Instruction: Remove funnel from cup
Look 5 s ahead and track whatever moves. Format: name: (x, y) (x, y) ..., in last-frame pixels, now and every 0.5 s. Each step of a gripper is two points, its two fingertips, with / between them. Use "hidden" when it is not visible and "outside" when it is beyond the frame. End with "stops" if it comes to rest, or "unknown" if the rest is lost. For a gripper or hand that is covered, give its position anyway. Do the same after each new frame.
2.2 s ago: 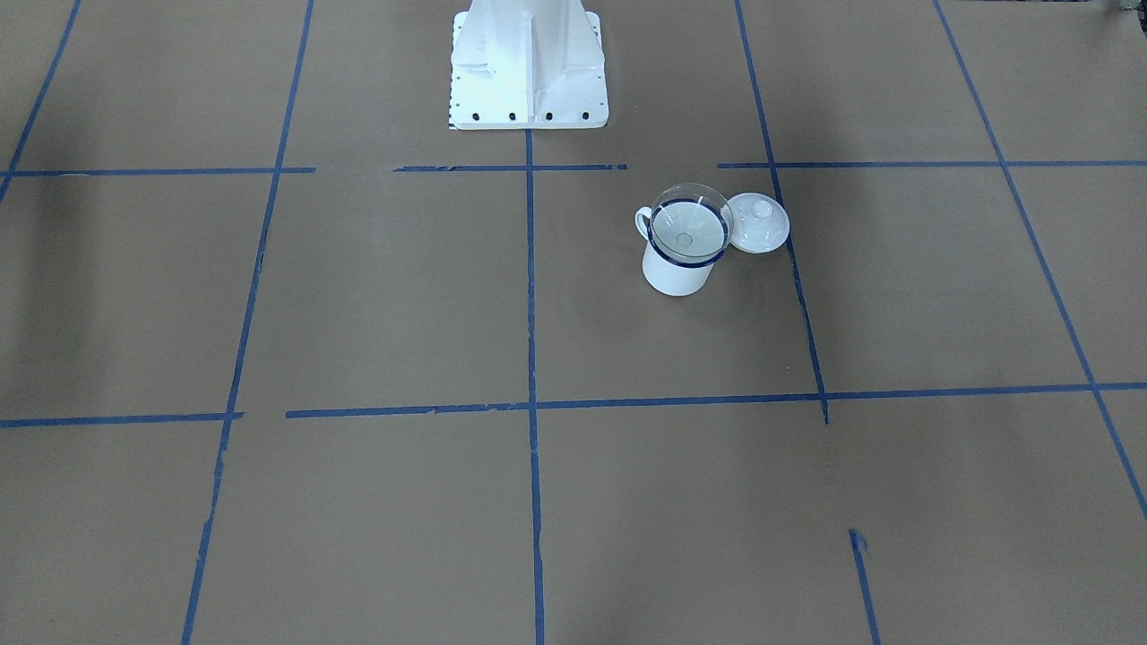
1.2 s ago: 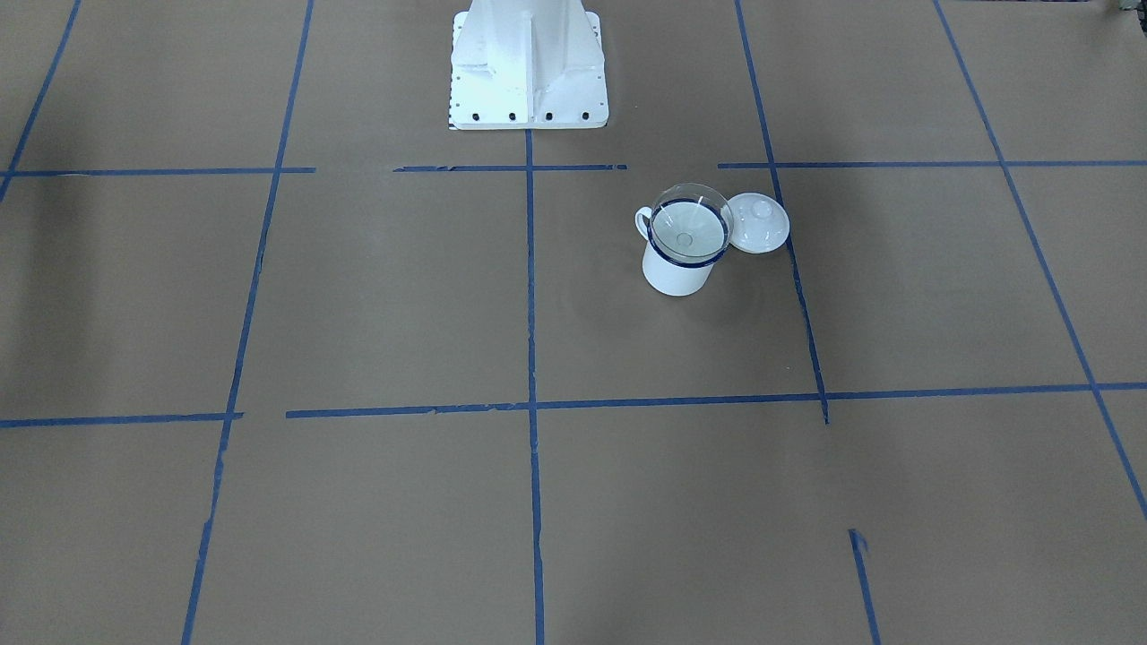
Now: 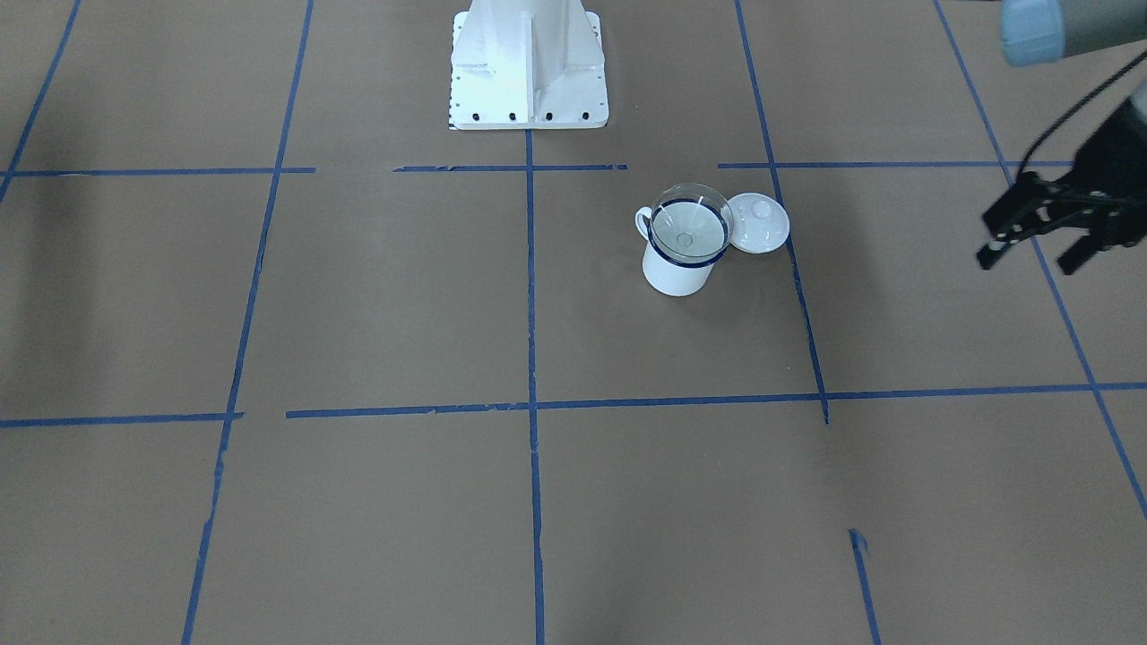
clear plastic funnel: (690, 220) (690, 220) (690, 220) (690, 220) (705, 213) (723, 203) (746, 263) (775, 408) (782, 493) (762, 500) (744, 505)
robot's left gripper: (1057, 270)/(981, 265) (773, 245)/(708, 253) (692, 227)/(632, 242) (678, 231)/(635, 242) (659, 230)/(656, 231) (656, 189)/(654, 189) (714, 256)/(712, 257) (769, 426)/(769, 428) (793, 525)/(794, 527) (758, 516)/(759, 518) (751, 509)/(751, 517)

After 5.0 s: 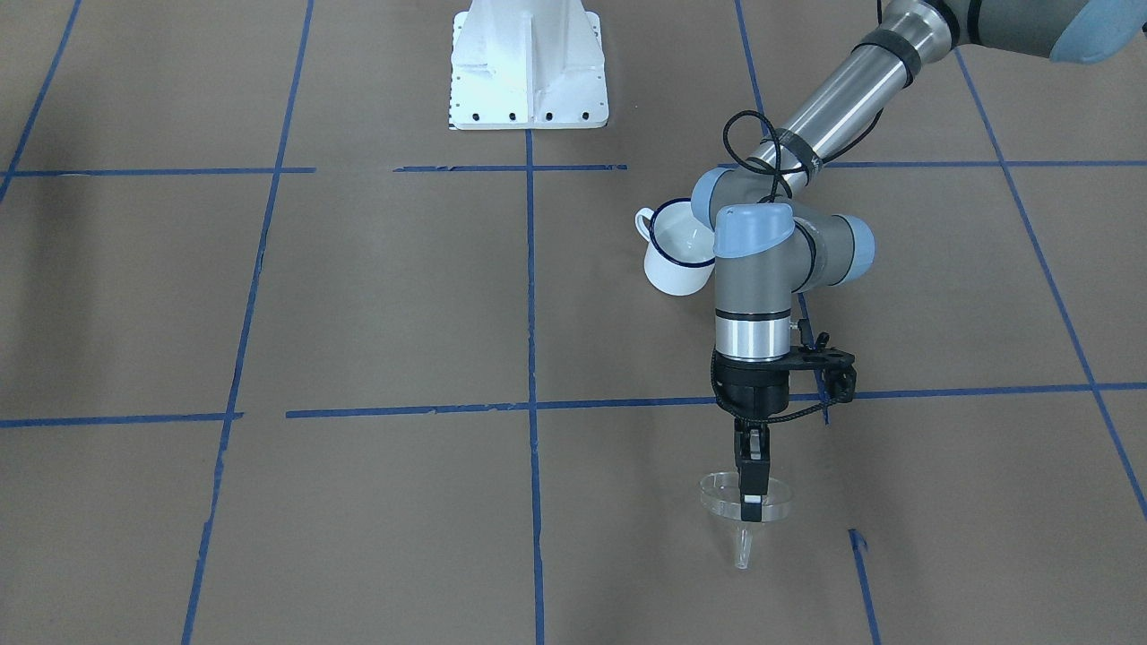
white round lid: hidden hidden hidden hidden (756, 222) (756, 222) (756, 222) (755, 222) (750, 217) (742, 204) (735, 191)
robot's left gripper: (751, 510)/(752, 516) (745, 471)/(735, 503) (764, 346)/(721, 368) (862, 205)/(803, 213) (843, 176)/(783, 179) (806, 201)/(749, 207) (793, 211)/(739, 216) (785, 213)/(734, 216) (766, 216)/(744, 217) (773, 195)/(751, 196) (786, 150)/(762, 151)

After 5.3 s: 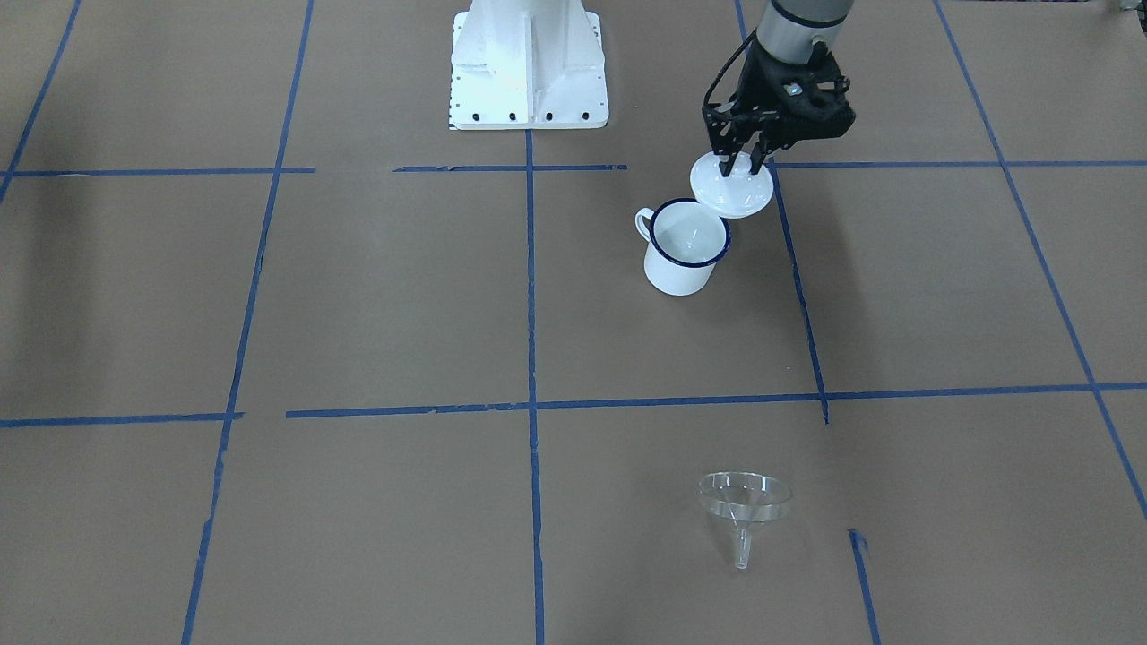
white round lid: (731, 185) (718, 200) (705, 215) (694, 229) stops
robot's left gripper: (751, 172)/(726, 174) (710, 208)/(685, 211) (708, 216)/(683, 219) (712, 218)/(688, 221) (711, 219)/(687, 222) (711, 219)/(687, 222) (711, 220)/(687, 224) (711, 221)/(687, 224) (707, 219)/(684, 222) (712, 215)/(673, 220) (729, 212)/(665, 218)

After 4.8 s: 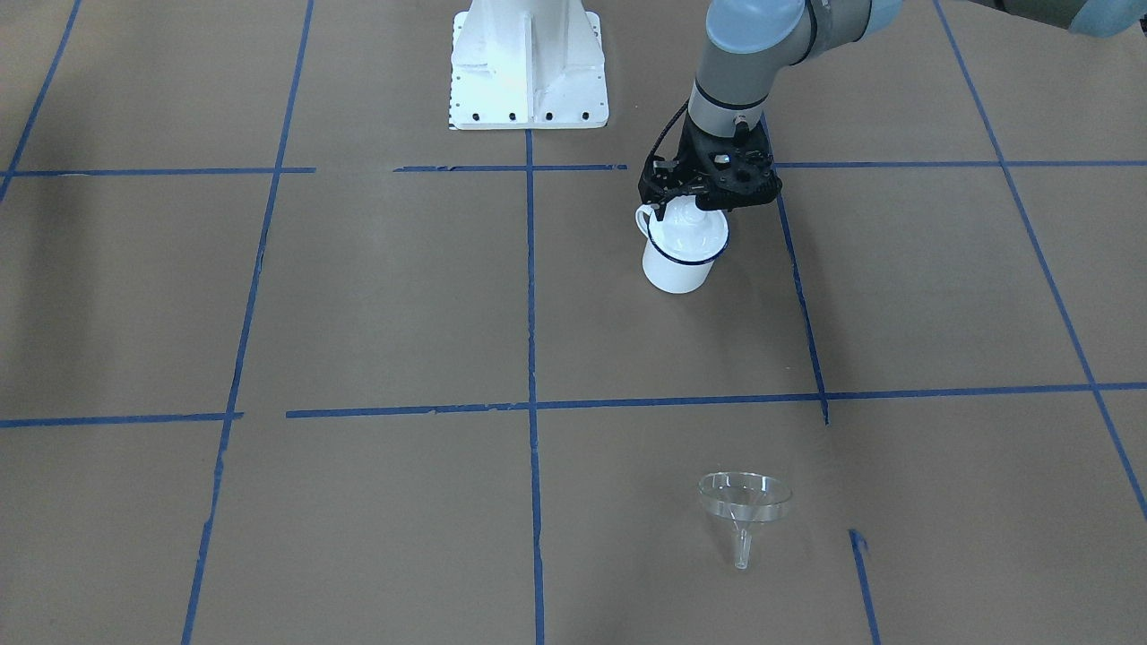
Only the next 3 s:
robot's left gripper: (724, 211)/(663, 218) (784, 230)/(717, 227) (1029, 249)/(952, 237) outside outside outside outside

